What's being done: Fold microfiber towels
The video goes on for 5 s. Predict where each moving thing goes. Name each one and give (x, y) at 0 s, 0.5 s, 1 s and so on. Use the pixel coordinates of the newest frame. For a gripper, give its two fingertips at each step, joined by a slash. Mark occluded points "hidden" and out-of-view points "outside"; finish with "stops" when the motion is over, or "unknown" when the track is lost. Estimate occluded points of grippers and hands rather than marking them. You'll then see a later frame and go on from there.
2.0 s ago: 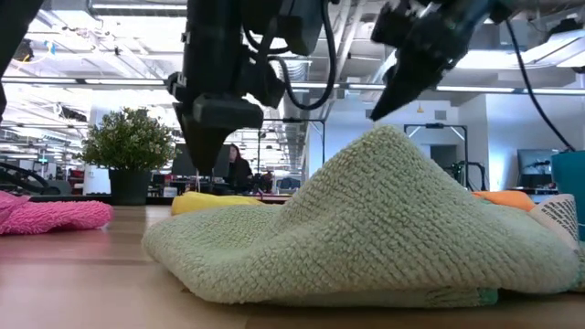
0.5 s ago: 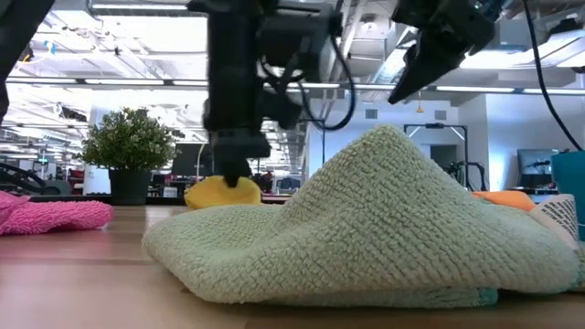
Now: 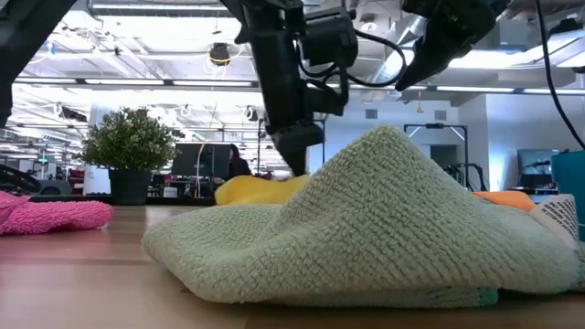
yellow microfiber towel: (265, 194) (294, 194) (317, 196) (326, 200) (327, 201) (327, 201) (327, 201) (334, 201) (359, 197) (421, 180) (510, 166)
robot's left gripper: (300, 176)/(300, 176) (340, 164)/(340, 164) (355, 159)/(356, 160) (355, 157)/(360, 160) (324, 126)/(329, 129) (282, 88)/(288, 90) (267, 80)/(273, 82) (266, 80)/(272, 82) stops
robot's right gripper: (401, 83)/(397, 89) (401, 93)/(400, 97) (402, 94)/(401, 97) (403, 94)/(401, 98) (418, 124)/(406, 121) (383, 190)/(368, 177) (373, 225)/(360, 208) (372, 222)/(371, 220) (376, 200)/(375, 200) (436, 150)/(436, 150) (556, 106)/(555, 106)

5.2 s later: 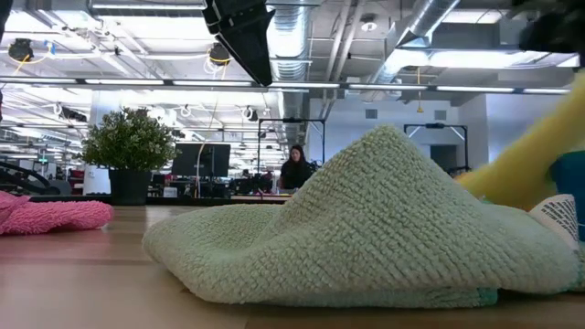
yellow microfiber towel: (541, 163) (561, 166) (568, 168) (574, 169) hidden hidden hidden hidden hidden hidden hidden
robot's left gripper: (262, 81)/(267, 83) (263, 81)/(269, 83) (284, 75)/(289, 74) (286, 75)/(291, 73) (297, 68)/(297, 62) (314, 50)/(309, 37) (312, 51)/(307, 38) (295, 61)/(290, 48) (188, 79)/(183, 66) (173, 95)/(163, 81) (175, 95)/(164, 82)
robot's right gripper: outside outside outside outside outside outside outside outside outside (545, 75)/(485, 100) (423, 188)/(413, 189)

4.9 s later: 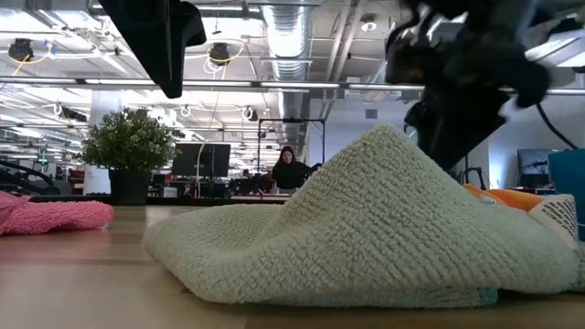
light green microfiber towel: (367, 236) (367, 236) (369, 234) (380, 230) (373, 205) (376, 191) (377, 188) (371, 184) stops
robot's left gripper: (175, 95)/(164, 82) (176, 94)/(165, 81) (177, 94)/(165, 81) (177, 94)/(166, 80) (242, 85)/(247, 82) (302, 76)/(301, 74) (352, 143)/(356, 150) (377, 150)/(385, 160) (378, 166)/(388, 182) (375, 177)/(386, 196) (378, 187)/(378, 188)
robot's right gripper: (426, 180)/(413, 182) (442, 220)/(427, 219) (441, 220)/(438, 219) (410, 169)/(410, 169) (390, 88)/(390, 88) (373, 62)/(373, 62) (365, 65)/(365, 65) (361, 70)/(361, 70) stops

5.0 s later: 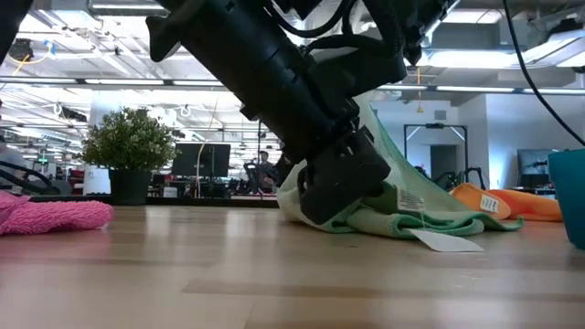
light green microfiber towel: (369, 181) (370, 171) (327, 133) (296, 127) (300, 139) (305, 152) (310, 168) (311, 179) (307, 187) (302, 194) (302, 198)
robot's left gripper: (378, 187)/(378, 188) (343, 104)/(343, 104) (271, 23)/(271, 23) (241, 28)/(241, 28) (257, 43)/(257, 43) (233, 91)/(233, 91) (213, 118)/(213, 118) (173, 149)/(173, 149) (150, 198)/(149, 198) (145, 200)/(138, 200) (139, 166)/(121, 162)
robot's right gripper: (362, 71)/(362, 71) (381, 65)/(382, 65) (402, 61)/(402, 61) (382, 52)/(382, 52) (383, 62)/(383, 62) (418, 97)/(418, 97) (457, 114)/(457, 114) (478, 159)/(478, 159) (470, 147)/(469, 147) stops

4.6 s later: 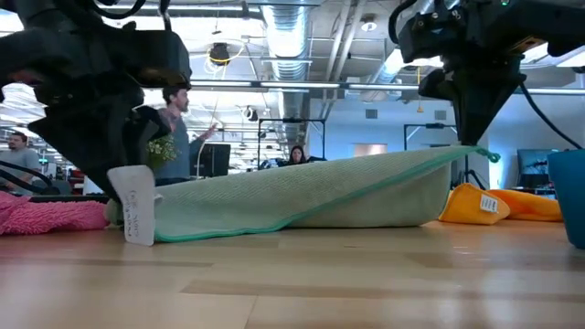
light green microfiber towel: (302, 196) (302, 199) (302, 199) (301, 199) (297, 198) (280, 187) (267, 154) (280, 130) (289, 130) (298, 130) (300, 141)
robot's left gripper: (142, 201)/(130, 201) (140, 162)/(121, 157) (174, 190)/(150, 191) (196, 240)/(171, 253) (172, 246)/(162, 253) (186, 184)/(186, 184) (224, 50)/(224, 50) (209, 27)/(209, 27) (235, 13)/(235, 13) (226, 39)/(226, 39) (201, 63)/(201, 63)
robot's right gripper: (468, 146)/(467, 146) (467, 146)/(467, 146) (460, 148)/(460, 148) (454, 150)/(453, 150) (455, 150)/(454, 150) (460, 150)/(459, 150) (394, 103)/(394, 103) (377, 76)/(377, 76) (372, 66)/(372, 66) (402, 59)/(402, 59) (420, 91)/(420, 91)

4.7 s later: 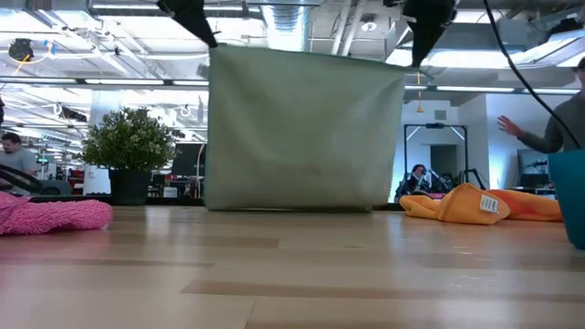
light green microfiber towel: (302, 130) (299, 148) (296, 167) (294, 183) (295, 183) (296, 183) (300, 188) (311, 204) (302, 208) stops
robot's left gripper: (215, 47)/(215, 47) (186, 74)/(186, 74) (153, 102)/(153, 102) (170, 137)/(170, 137) (194, 136)/(194, 136) (198, 141)/(198, 141) (199, 144)/(199, 144) (199, 144)/(206, 147) (226, 152)/(229, 154) (242, 194)/(240, 199) (241, 197)/(239, 203)
robot's right gripper: (415, 69)/(415, 69) (426, 104)/(426, 104) (460, 153)/(459, 153) (428, 157)/(428, 157) (407, 155)/(407, 155) (398, 155)/(398, 154) (396, 158)/(396, 158) (395, 161)/(400, 158) (394, 165)/(401, 161) (391, 164)/(397, 161) (388, 163)/(394, 160)

